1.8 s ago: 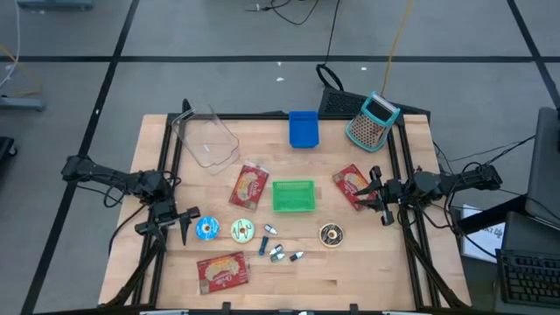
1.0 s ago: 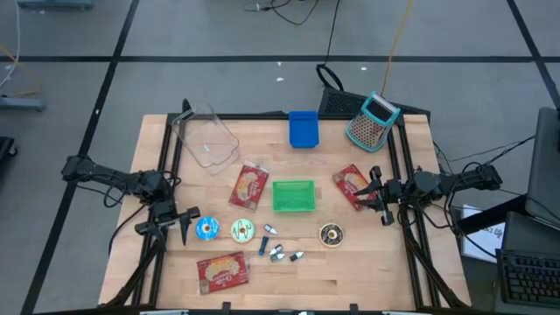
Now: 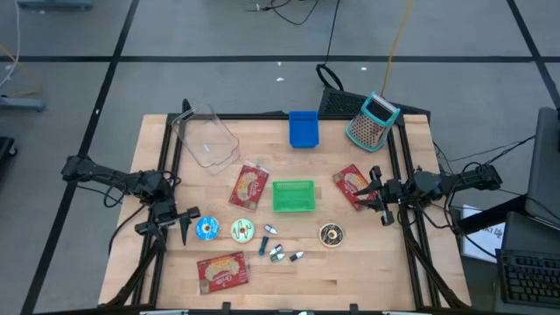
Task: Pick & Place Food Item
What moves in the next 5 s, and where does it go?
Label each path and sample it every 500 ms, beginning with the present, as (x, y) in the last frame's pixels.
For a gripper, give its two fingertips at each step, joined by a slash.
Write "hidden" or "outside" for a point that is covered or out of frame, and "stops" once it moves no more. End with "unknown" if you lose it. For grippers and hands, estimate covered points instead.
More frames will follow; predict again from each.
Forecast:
red snack packet: (354, 187) (354, 187) (354, 187) (354, 187) (354, 187) (354, 187) (356, 188) (354, 187) (336, 183) (319, 186) (318, 193)
robot's right gripper: (353, 203)/(351, 197) (355, 194)/(354, 188) (358, 186)/(357, 180) (348, 184)/(348, 176) (332, 186)/(339, 175) (336, 182)/(342, 173) (341, 179)/(346, 174) (338, 179)/(338, 179) (321, 171)/(321, 171) (318, 177)/(318, 177) (321, 186)/(321, 186)

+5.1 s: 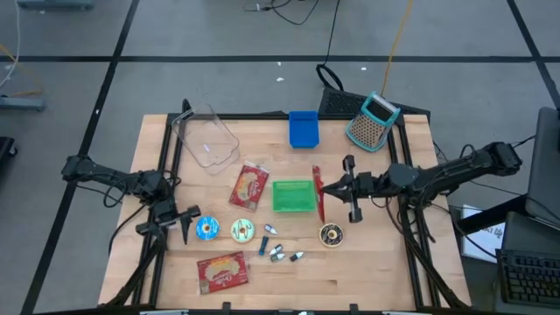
red snack packet: (318, 194) (314, 211) (317, 218) (318, 219) (315, 227) (313, 232) (318, 236) (313, 231) (313, 230) (294, 211) (264, 181)
robot's left gripper: (186, 245)/(168, 251) (209, 211)/(199, 227) (209, 206)/(199, 222) (223, 175)/(220, 190) (259, 194)/(253, 211) (291, 207)/(281, 223) (305, 222)/(293, 236) (309, 212)/(300, 227) (307, 216)/(300, 227) (301, 218)/(301, 219) (281, 193)/(281, 193)
robot's right gripper: (321, 191)/(321, 191) (316, 206)/(316, 206) (319, 211)/(319, 211) (320, 215)/(320, 215) (315, 222)/(315, 222) (315, 229)/(315, 229) (315, 230)/(315, 230) (315, 230)/(315, 230) (315, 230)/(315, 230) (315, 229)/(315, 229) (308, 220)/(306, 215)

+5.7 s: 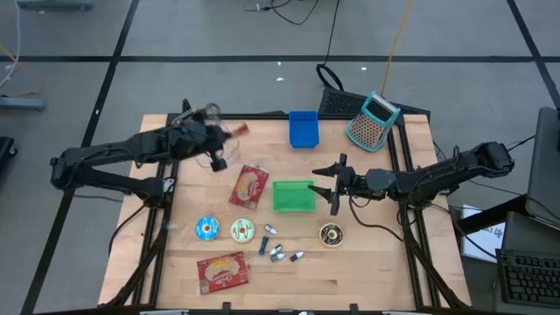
red snack packet: (222, 138) (200, 133) (194, 130) (196, 134) (197, 137) (199, 140) (199, 140) (202, 142) (206, 144) stops
robot's left gripper: (232, 133)/(232, 133) (209, 125)/(209, 125) (204, 122)/(204, 122) (210, 129)/(210, 129) (210, 133)/(211, 134) (201, 130)/(207, 136) (195, 127)/(205, 137) (200, 133)/(210, 144) (200, 132)/(210, 142) (211, 133)/(220, 143) (237, 166)/(237, 179)

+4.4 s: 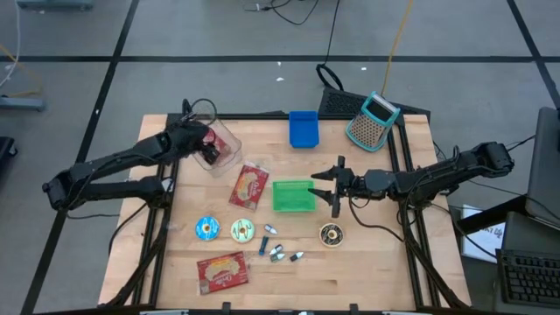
red snack packet: (249, 186) (249, 186) (249, 186) (250, 186) (251, 187) (253, 189) (255, 188) (256, 176) (263, 170) (263, 178) (263, 181)
green plastic tray: (293, 196) (293, 196) (293, 196) (293, 196) (294, 196) (294, 197) (295, 197) (295, 197) (295, 197) (302, 203) (305, 205)
robot's left gripper: (205, 132)/(215, 141) (234, 156)/(236, 169) (240, 203)/(237, 217) (232, 196)/(235, 208) (231, 192)/(236, 203) (234, 195)/(235, 199) (235, 195)/(235, 196) (237, 182)/(237, 182) (245, 165)/(245, 165) (249, 163)/(249, 164) (253, 186)/(255, 197)
robot's right gripper: (308, 188)/(310, 176) (308, 188)/(310, 176) (308, 188)/(310, 176) (308, 188)/(310, 176) (308, 188)/(310, 176) (308, 188)/(310, 176) (308, 188)/(310, 176) (308, 188)/(310, 176) (295, 188)/(298, 176) (286, 187)/(289, 175) (286, 188)/(289, 176)

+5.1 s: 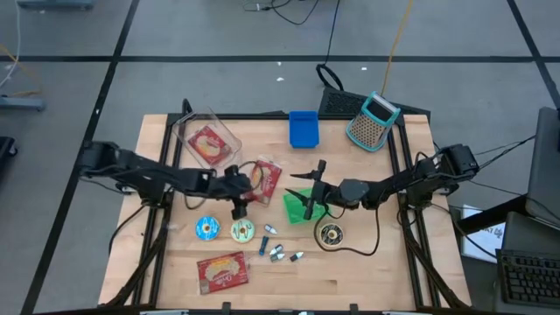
red snack packet: (263, 181) (264, 180) (267, 179) (263, 179) (266, 165) (233, 123) (219, 126) (206, 129) (200, 134) (205, 139) (206, 140)
robot's left gripper: (253, 188)/(255, 200) (252, 188)/(254, 200) (252, 192)/(253, 197) (254, 192)/(254, 192) (258, 175)/(258, 175) (231, 139)/(231, 139) (209, 133)/(209, 133) (203, 138)/(203, 138) (209, 142)/(209, 142) stops

